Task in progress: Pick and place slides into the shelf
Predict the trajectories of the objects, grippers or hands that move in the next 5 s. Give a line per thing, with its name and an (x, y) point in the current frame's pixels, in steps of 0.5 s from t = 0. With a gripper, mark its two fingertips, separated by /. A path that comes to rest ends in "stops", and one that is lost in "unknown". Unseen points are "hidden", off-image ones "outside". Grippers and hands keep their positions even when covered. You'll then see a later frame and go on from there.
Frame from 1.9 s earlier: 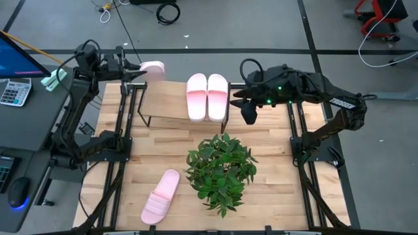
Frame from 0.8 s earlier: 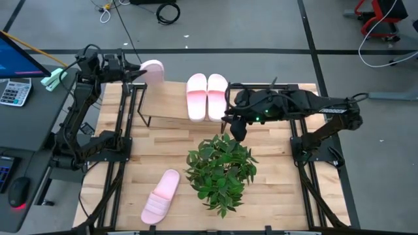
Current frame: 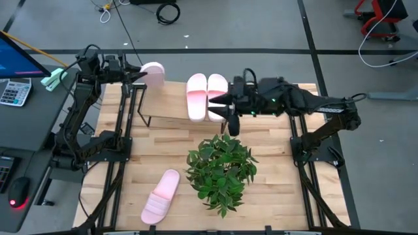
pink slide with ribbed strap: (153, 74) (152, 76) (156, 80) (159, 84) (160, 85) (161, 85) (160, 86) (159, 79) (157, 79) (155, 80) (153, 82)
robot's left gripper: (146, 69)/(146, 72) (146, 71)/(146, 73) (150, 75)/(150, 78) (152, 79)/(152, 81) (153, 79)/(153, 82) (153, 80)/(153, 82) (154, 81)/(153, 83) (152, 74)/(151, 83) (141, 62)/(138, 72) (139, 65)/(135, 74) (142, 70)/(137, 79)
robot's right gripper: (207, 108)/(209, 100) (183, 93)/(184, 84) (168, 89)/(168, 77) (163, 78)/(165, 66) (163, 80)/(165, 69) (163, 82)/(165, 72) (160, 82)/(161, 78) (160, 78)/(161, 76) (160, 76)/(160, 74) (154, 84)/(154, 81) (152, 89)/(152, 86)

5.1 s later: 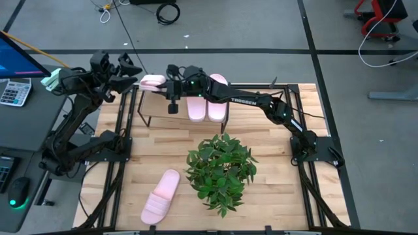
pink slide with ribbed strap: (153, 83) (153, 88) (154, 93) (155, 99) (156, 101) stops
robot's right gripper: (152, 89)/(152, 87) (153, 96)/(153, 94) (155, 106)/(155, 104) (156, 117)/(155, 113) (156, 122)/(154, 114) (157, 109)/(157, 101) (166, 105)/(167, 105) (168, 106)/(168, 106) (164, 108)/(164, 108) (162, 106)/(162, 106) (162, 105)/(162, 105)

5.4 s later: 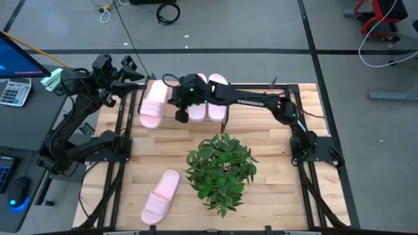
robot's left gripper: (144, 77)/(139, 86) (145, 84)/(139, 92) (149, 105)/(141, 112) (154, 141)/(146, 144) (157, 172)/(154, 177) (160, 213)/(158, 216) (160, 196)/(158, 202) (162, 193)/(157, 203) (159, 198)/(156, 207) (155, 205)/(155, 206) (154, 201)/(154, 201)
robot's right gripper: (167, 102)/(167, 102) (194, 89)/(194, 88) (228, 95)/(228, 94) (243, 95)/(243, 94) (249, 105)/(250, 104) (253, 118)/(253, 117) (249, 122)/(249, 121) (243, 125)/(243, 124) stops

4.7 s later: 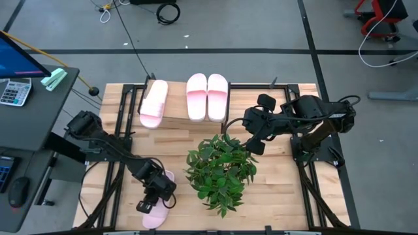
pink slide with ribbed strap: (159, 199) (162, 190) (170, 166) (173, 137) (173, 114) (173, 101) (172, 98) (172, 98) stops
robot's left gripper: (155, 205)/(154, 206) (157, 199)/(157, 199) (166, 178)/(165, 179) (168, 148)/(168, 148) (168, 127)/(168, 127) (168, 110)/(168, 111) (168, 107)/(168, 108) (169, 107)/(169, 107) stops

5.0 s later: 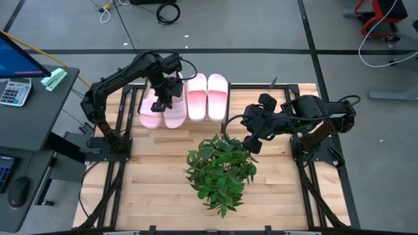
robot's left gripper: (171, 108)/(171, 108) (171, 108)/(171, 108) (170, 110)/(170, 111) (174, 105)/(173, 107) (173, 104)/(172, 107) (174, 101)/(173, 107) (173, 98)/(172, 106) (174, 95)/(174, 103) (182, 88)/(181, 97) (203, 90)/(200, 98) (201, 103)/(201, 105)

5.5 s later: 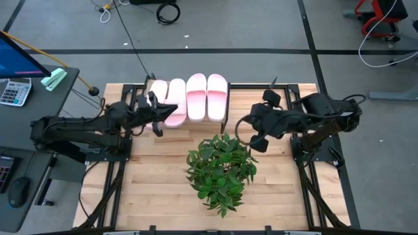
robot's left gripper: (178, 106)/(178, 106) (172, 117)/(172, 117) (153, 112)/(153, 112) (138, 111)/(138, 111) (144, 119)/(144, 119) (149, 126)/(148, 126) (149, 126)/(149, 126) (148, 124)/(148, 124) (159, 136)/(159, 136) stops
robot's right gripper: (245, 119)/(245, 118) (262, 101)/(262, 101) (265, 98)/(265, 98) (264, 99)/(264, 99) (262, 97)/(262, 97) (262, 96)/(262, 96) stops

